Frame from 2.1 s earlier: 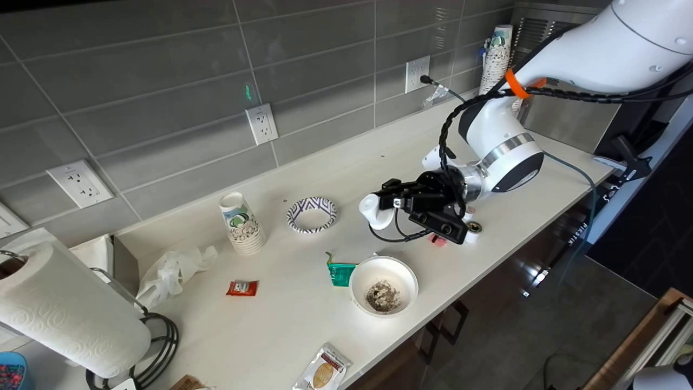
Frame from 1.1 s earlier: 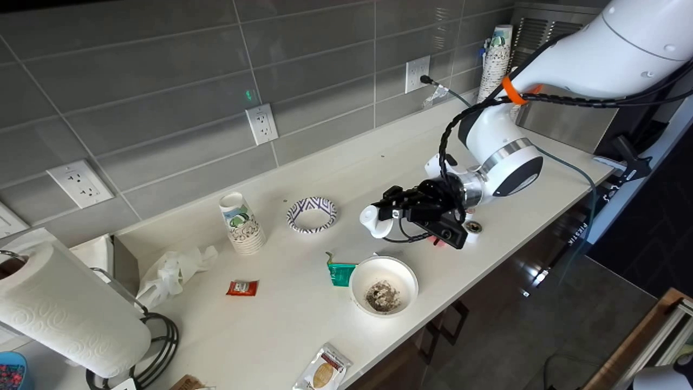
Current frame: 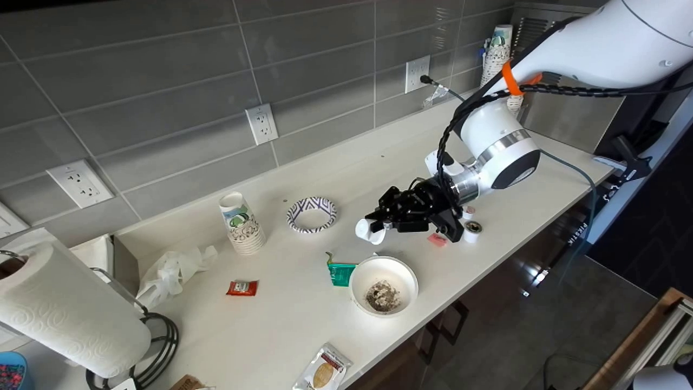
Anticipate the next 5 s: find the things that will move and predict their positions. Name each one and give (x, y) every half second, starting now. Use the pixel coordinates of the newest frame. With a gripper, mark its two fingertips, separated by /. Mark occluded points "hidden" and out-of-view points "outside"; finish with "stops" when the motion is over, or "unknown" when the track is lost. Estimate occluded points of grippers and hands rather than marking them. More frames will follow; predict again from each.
small white plastic cup: (370, 231) (378, 208) (386, 205) (395, 211) (395, 212) (389, 209) (384, 207) stops
gripper: (368, 224)/(373, 230) (368, 211)/(375, 218) (391, 181)/(400, 186) (396, 199)/(407, 203) (395, 209)/(405, 212) (381, 193)/(390, 197) (384, 200)/(393, 203) (376, 203)/(384, 207) stops

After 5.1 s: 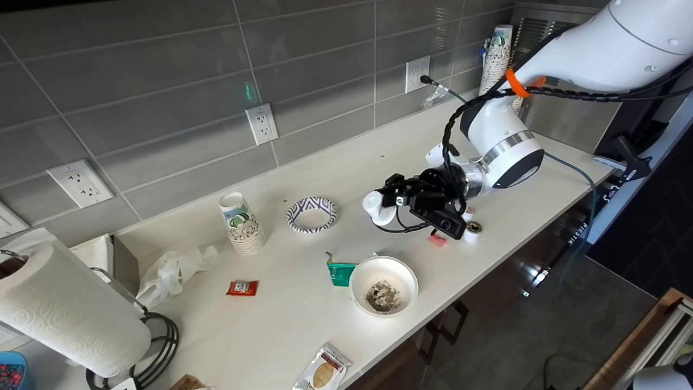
small white plastic cup: (379, 208) (380, 213) (371, 204) (384, 208) (396, 212) (409, 212) (416, 207) (415, 209) (416, 213) stops
gripper: (377, 199)/(385, 204) (377, 205)/(384, 210) (369, 197)/(374, 204) (364, 208)/(370, 215) (383, 210)/(389, 216) (404, 217)/(411, 221) (411, 206)/(418, 210) (409, 212)/(415, 215) (406, 220)/(413, 223) (392, 212)/(413, 223) (389, 186)/(410, 204)

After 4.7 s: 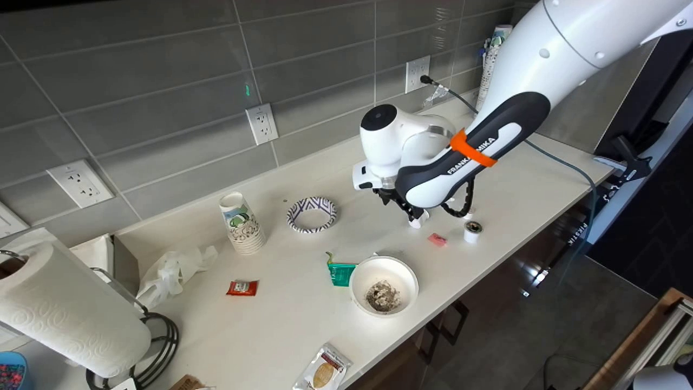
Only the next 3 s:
gripper: (388, 202)/(412, 217) (390, 181)/(408, 200) (397, 168)/(406, 189) (413, 160)/(412, 182) (422, 160)/(420, 182) (423, 169)/(421, 190) unknown

